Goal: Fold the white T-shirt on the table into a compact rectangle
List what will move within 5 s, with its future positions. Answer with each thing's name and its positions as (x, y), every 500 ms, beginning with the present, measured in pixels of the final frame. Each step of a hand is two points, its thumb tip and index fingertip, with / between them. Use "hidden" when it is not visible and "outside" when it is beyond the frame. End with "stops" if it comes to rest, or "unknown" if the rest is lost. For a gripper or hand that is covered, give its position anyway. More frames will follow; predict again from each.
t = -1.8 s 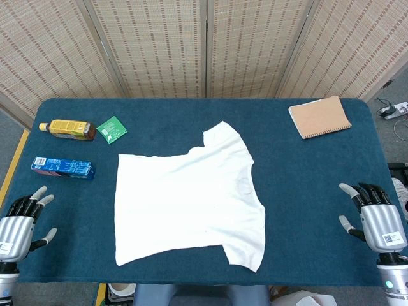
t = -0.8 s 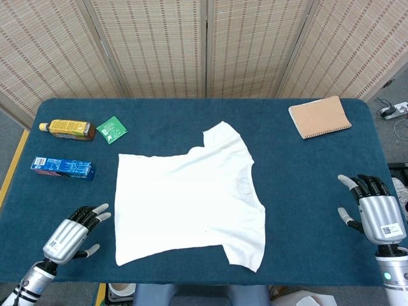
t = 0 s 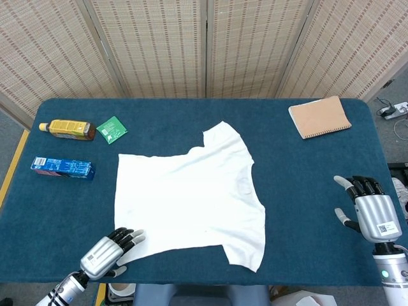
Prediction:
left robot hand: (125, 268)/(144, 237) (125, 264)/(142, 233) (125, 260)/(139, 233) (126, 253)/(136, 236) (126, 248)/(134, 236) (126, 246)/(134, 235) (125, 246)/(133, 235) (125, 246)/(132, 236) (123, 246)/(130, 236) (121, 244)/(127, 236) (116, 243)/(121, 236)
right robot hand: (337, 209)/(335, 177) (337, 209)/(336, 177) (338, 209)/(337, 177) (338, 209)/(337, 177) (332, 212)/(329, 180) (308, 223)/(298, 197) (278, 239)/(263, 221) (270, 242)/(256, 226) (264, 241)/(251, 228) (262, 241)/(252, 231) (263, 243)/(255, 234)

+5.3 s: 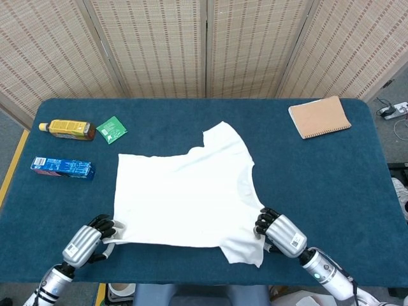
white T-shirt: (192, 196) (192, 203) (192, 215) (193, 228) (193, 230) (192, 225) (191, 220) (191, 216) (191, 214) stops
left robot hand: (113, 243)/(117, 237) (104, 253)/(109, 245) (97, 264)/(103, 255) (89, 277)/(95, 270) (91, 275)/(96, 268) (97, 256)/(103, 250) (105, 235)/(109, 229) (112, 220)/(116, 211) (117, 211)/(121, 201) (119, 207)/(122, 196) (118, 204)/(120, 193)
right robot hand: (263, 245)/(258, 237) (268, 255)/(262, 246) (273, 268)/(267, 258) (279, 284)/(273, 274) (277, 281)/(272, 272) (271, 262)/(267, 253) (265, 241)/(262, 232) (261, 229)/(258, 220) (257, 219)/(254, 210) (256, 215)/(253, 206) (255, 213)/(252, 203)

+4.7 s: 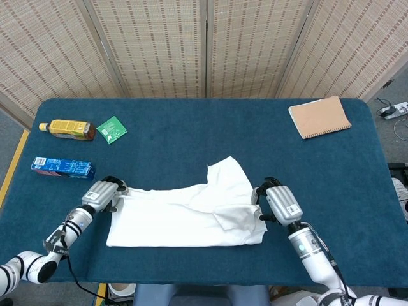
left robot hand: (119, 205)/(122, 194) (117, 204)/(118, 192) (115, 202)/(121, 177) (108, 190)/(113, 161) (98, 182)/(99, 155) (92, 182)/(92, 154) (90, 182)/(90, 154) (89, 182)/(88, 154) (86, 182)/(85, 154) stops
right robot hand: (256, 214)/(253, 204) (255, 212)/(252, 202) (254, 208)/(251, 198) (255, 201)/(253, 192) (254, 196)/(252, 187) (253, 193)/(251, 184) (250, 191)/(248, 183) (248, 189)/(246, 181) (248, 187)/(246, 179) (248, 186)/(244, 161) (247, 192)/(241, 161)

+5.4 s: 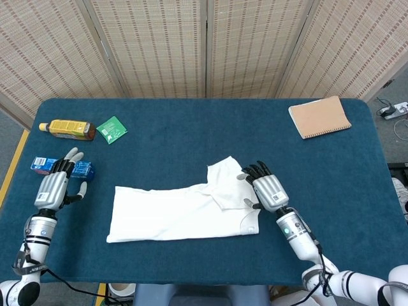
left robot hand: (84, 183)/(82, 154) (86, 185)/(84, 156) (87, 185)/(85, 157) (87, 185)/(85, 157) (85, 186)/(83, 157) (84, 187)/(82, 157) (82, 188)/(80, 159) (81, 189)/(80, 160) (81, 190)/(80, 161) (79, 188)/(78, 159) (81, 189)/(86, 163)
right robot hand: (245, 200)/(238, 177) (247, 210)/(241, 194) (248, 209)/(244, 198) (247, 205)/(246, 199) (245, 199)/(244, 193) (245, 176)/(245, 170) (240, 167)/(240, 162) (235, 164)/(235, 158) (236, 162)/(236, 157) (230, 161)/(225, 131) (241, 166)/(233, 132)

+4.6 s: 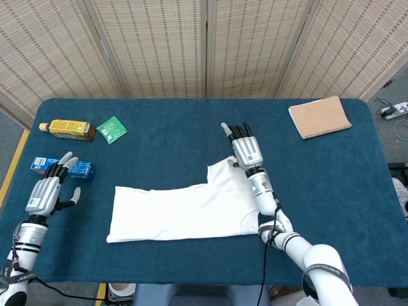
left robot hand: (78, 188)/(77, 159) (82, 190)/(88, 164) (88, 198)/(100, 180) (100, 197)/(112, 185) (112, 197)/(121, 185) (117, 196)/(122, 187) (119, 196)/(122, 189) (118, 194)/(121, 187) (113, 189)/(115, 183) (105, 189)/(113, 169) (104, 205)/(116, 179)
right robot hand: (229, 161)/(222, 124) (244, 167)/(236, 134) (271, 179)/(264, 148) (280, 183)/(274, 154) (287, 184)/(283, 154) (293, 183)/(291, 154) (298, 182)/(297, 154) (302, 182)/(301, 154) (303, 182)/(303, 155) (301, 182)/(301, 155) (297, 184)/(296, 157)

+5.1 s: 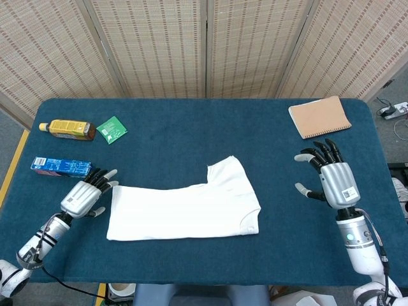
white T-shirt: (188, 207) (188, 207) (188, 207) (188, 207) (189, 207) (189, 207) (189, 207) (191, 207) (198, 206) (211, 205) (216, 205)
left robot hand: (104, 208)/(117, 183) (109, 215)/(123, 192) (111, 215)/(124, 193) (114, 215)/(129, 193) (115, 214)/(127, 198) (114, 212)/(122, 201) (117, 211)/(123, 203) (123, 209)/(128, 204) (141, 203)/(145, 198) (164, 198)/(170, 192) (187, 197)/(193, 191)
right robot hand: (296, 185)/(295, 158) (298, 185)/(297, 159) (299, 185)/(298, 159) (302, 185)/(302, 159) (302, 185)/(302, 159) (299, 184)/(298, 159) (300, 184)/(300, 160) (302, 184)/(302, 160) (307, 184)/(309, 159) (313, 184)/(314, 159) (321, 182)/(323, 157)

